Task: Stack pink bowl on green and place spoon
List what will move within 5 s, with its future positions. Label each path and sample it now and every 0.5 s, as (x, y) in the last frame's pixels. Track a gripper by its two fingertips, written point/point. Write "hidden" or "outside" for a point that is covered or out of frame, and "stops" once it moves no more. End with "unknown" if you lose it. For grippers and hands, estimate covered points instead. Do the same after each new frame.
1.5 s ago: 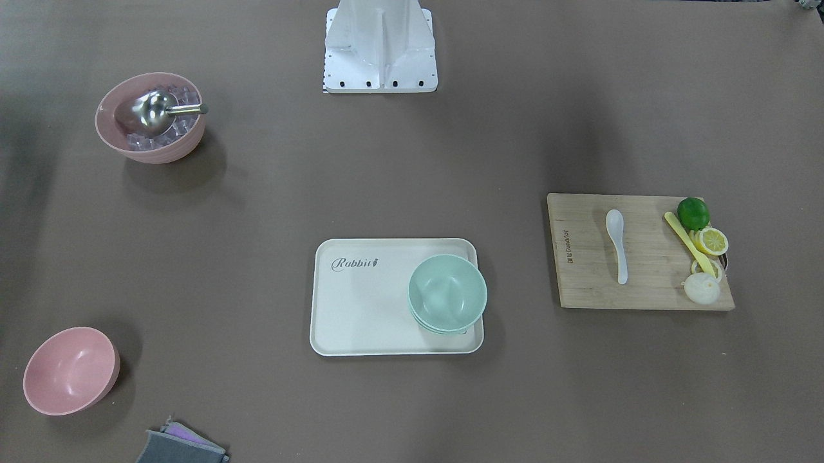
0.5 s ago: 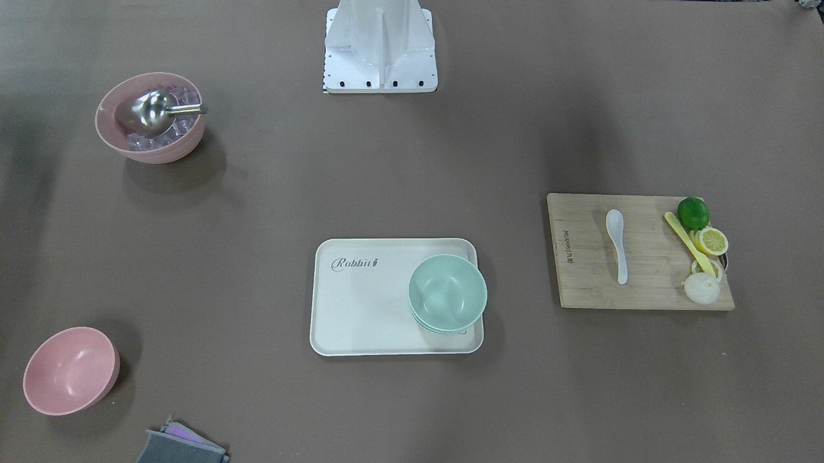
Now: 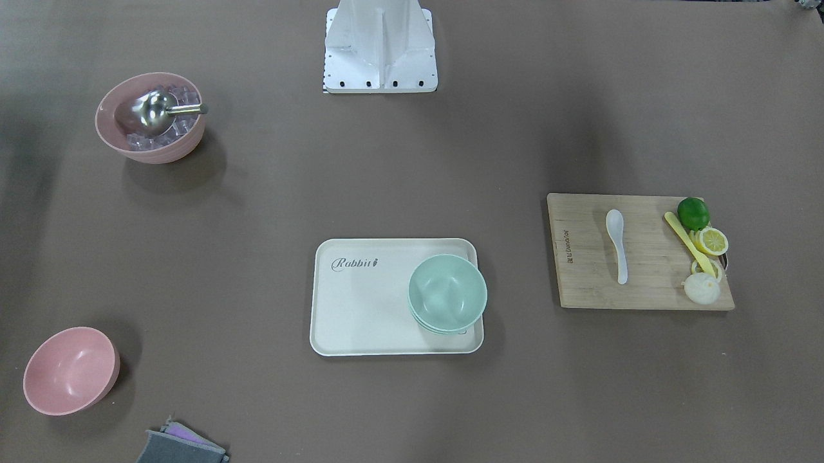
robot's right gripper: outside outside outside outside outside outside outside outside outside (13, 333)/outside (51, 346)/outside

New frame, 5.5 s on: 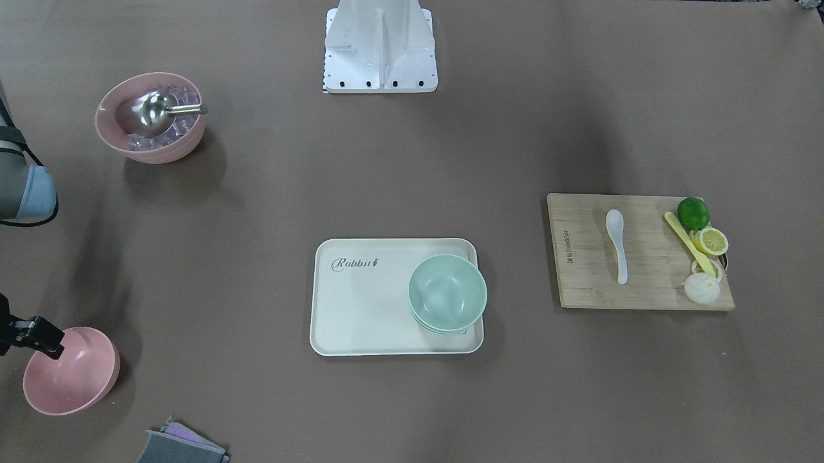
empty pink bowl: (71, 370) (75, 364) (81, 359) (111, 357) (134, 344) (153, 328) (159, 326) (165, 324) stops
robot's left gripper: outside outside outside outside outside/(778, 206) (722, 219)/(672, 216) (649, 236)/(604, 234) (637, 245)/(595, 243) (635, 254)/(599, 251) (632, 254)/(603, 252) (626, 254)/(608, 253)
robot's right gripper: (60, 354)/(8, 351) (50, 356)/(26, 354) (45, 359)/(42, 358) (77, 356)/(75, 355) (105, 335)/(102, 334) (120, 324)/(117, 324) (127, 320)/(125, 319) (131, 320)/(129, 319) stops

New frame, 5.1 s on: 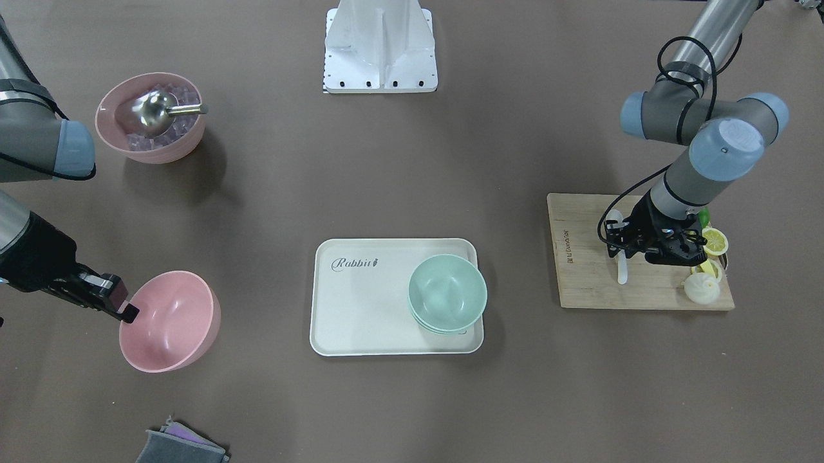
empty pink bowl: (170, 322) (213, 305) (258, 289) (331, 283) (405, 277) (437, 277) (441, 279) (447, 281) (449, 287) stops
white spoon: (618, 243) (637, 239) (654, 235) (660, 234) (666, 233) (668, 233) (668, 234) (669, 235) (669, 235) (638, 242) (570, 258)
robot's left gripper: (626, 254)/(608, 253) (621, 254)/(614, 253) (660, 249)/(652, 249) (671, 245)/(663, 244) (672, 246)/(664, 245) (672, 247)/(664, 246) (672, 247)/(665, 247) (673, 248)/(665, 248) (673, 248)/(665, 247) (665, 251)/(658, 250) (571, 272)/(562, 271)
robot's right gripper: (135, 318)/(133, 318) (151, 309)/(149, 309) (223, 288)/(221, 288) (338, 279)/(336, 279) (393, 276)/(391, 276) (401, 277)/(398, 277) (406, 279)/(403, 279) (412, 281)/(409, 281) (415, 282)/(407, 282) (423, 287)/(378, 287) (398, 295)/(349, 296)

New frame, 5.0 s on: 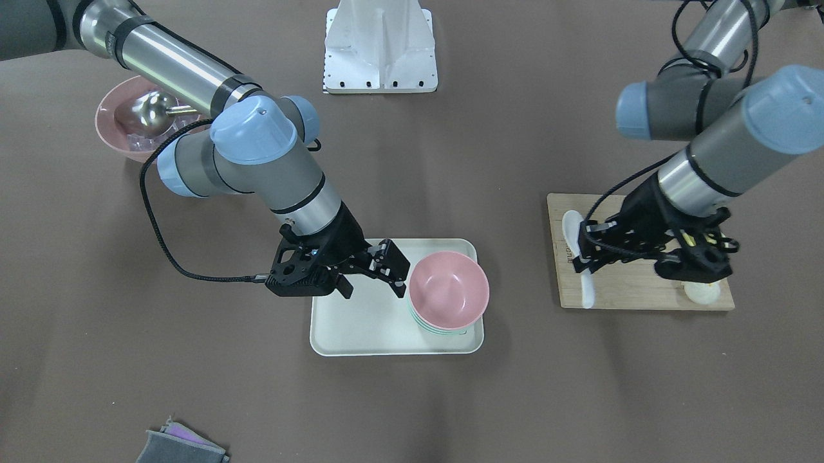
white spoon: (579, 255) (482, 289) (464, 300) (455, 309) stops
robot's left gripper: (584, 269)/(576, 268) (484, 302)/(475, 301) (452, 313)/(443, 311) (457, 309)/(446, 307) (539, 310)/(488, 303) (731, 295)/(678, 286) outside/(802, 243) outside outside outside outside
robot's right gripper: (402, 294)/(353, 295) (379, 300)/(330, 302) (374, 303)/(325, 304) (366, 306)/(318, 306) (303, 321)/(255, 321) (116, 343)/(64, 344) outside outside outside outside outside

